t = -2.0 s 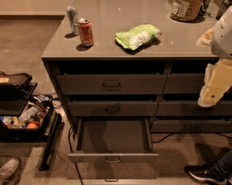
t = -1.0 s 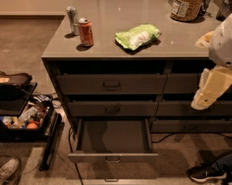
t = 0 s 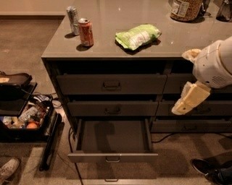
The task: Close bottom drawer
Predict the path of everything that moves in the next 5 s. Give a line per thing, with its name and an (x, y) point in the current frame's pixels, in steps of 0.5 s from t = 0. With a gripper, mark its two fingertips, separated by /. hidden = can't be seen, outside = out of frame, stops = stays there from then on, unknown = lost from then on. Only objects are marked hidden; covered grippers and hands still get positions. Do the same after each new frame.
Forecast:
robot gripper: (183, 55)/(174, 112) (180, 58)/(172, 114) (169, 74)/(166, 124) (165, 77)/(162, 125) (160, 83)/(158, 129) (154, 98)/(151, 139) (152, 102)/(149, 140) (148, 110)/(146, 145) (146, 115)/(144, 150) (144, 119)/(143, 154) (142, 122)/(138, 160)

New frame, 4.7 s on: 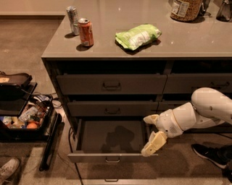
robot gripper: (144, 119)/(143, 154) (141, 124)/(136, 162) (140, 125)/(133, 164) (139, 123)/(130, 163) (137, 121)/(124, 164) (133, 126)/(119, 169) (130, 130)/(113, 174) (126, 135)/(106, 178) (125, 134)/(104, 175) (124, 134)/(102, 172) (129, 133)/(102, 163)

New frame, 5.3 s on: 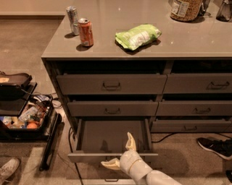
robot gripper: (128, 133)/(101, 163) (125, 133)/(100, 165) (112, 135)/(93, 172) (113, 133)/(94, 168) (115, 128)/(96, 158) (116, 129)/(97, 158) (121, 132)/(103, 158) (123, 133)/(105, 158) (125, 134)/(107, 158) (129, 137)/(112, 161) (129, 139)/(116, 165)

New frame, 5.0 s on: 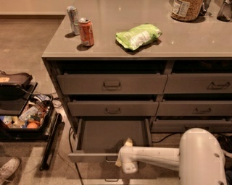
grey drawer with metal handle: (113, 141) (113, 141) (113, 141) (113, 141) (113, 141) (113, 141) (113, 141) (113, 140) (113, 139) (113, 137) (113, 136)
robot gripper: (129, 139)/(116, 165) (129, 138)/(116, 164) (129, 138)/(117, 164) (129, 137)/(117, 163) (129, 137)/(117, 162) (128, 133)/(116, 158) (129, 132)/(116, 157) (128, 129)/(115, 155) (127, 127)/(114, 153) (126, 126)/(113, 150) (125, 124)/(112, 147)

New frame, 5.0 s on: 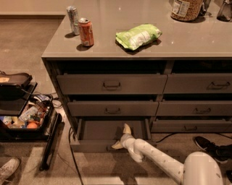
grey drawer with metal handle: (113, 136) (113, 135) (113, 134) (113, 132) stops
robot gripper: (125, 124)/(112, 147) (124, 124)/(111, 145) (123, 125)/(111, 145) (119, 129)/(112, 141) (119, 129)/(115, 136) (119, 129)/(115, 136) (119, 129)/(115, 136) (120, 128)/(113, 139) (124, 124)/(110, 146) (124, 126)/(110, 148) (125, 126)/(111, 149)

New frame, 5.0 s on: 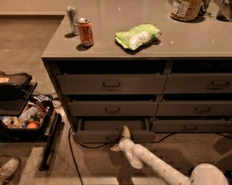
grey drawer with metal handle: (113, 131) (113, 131) (113, 131) (113, 131) (113, 131) (113, 130) (113, 129) (113, 129) (113, 128) stops
robot gripper: (125, 126)/(111, 149) (124, 129)/(111, 150) (123, 131)/(112, 148) (120, 134)/(116, 140) (118, 137)/(116, 139) (117, 136)/(116, 137) (116, 132)/(115, 134) (115, 130)/(113, 131) (114, 128)/(112, 129) (113, 125)/(111, 126) (113, 121)/(112, 122)

